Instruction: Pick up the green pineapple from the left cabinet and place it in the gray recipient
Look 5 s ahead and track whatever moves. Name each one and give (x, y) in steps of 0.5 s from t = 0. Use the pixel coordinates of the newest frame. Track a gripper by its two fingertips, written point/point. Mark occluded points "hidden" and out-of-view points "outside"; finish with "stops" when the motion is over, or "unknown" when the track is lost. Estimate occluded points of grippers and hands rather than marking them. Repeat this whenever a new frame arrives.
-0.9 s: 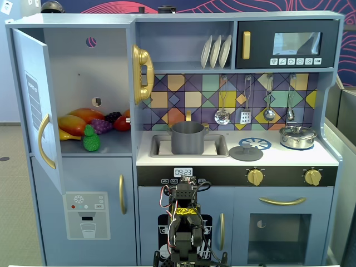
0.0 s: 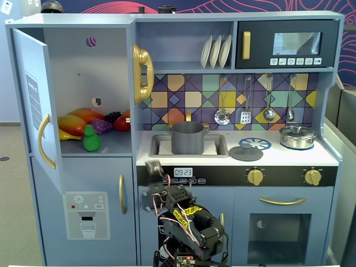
green toy pineapple: (91, 139) (91, 139) (91, 139) (89, 135) (87, 132) (83, 121) (132, 101) hidden hidden hidden hidden
robot gripper: (142, 194)/(146, 192) (105, 158)/(110, 156) (89, 149)/(102, 146) (83, 144)/(99, 140) (78, 139)/(96, 134) (72, 126)/(92, 122) (121, 103)/(141, 99) (163, 101)/(182, 100) (178, 115)/(196, 115) (175, 125)/(196, 125) (177, 145)/(191, 145)

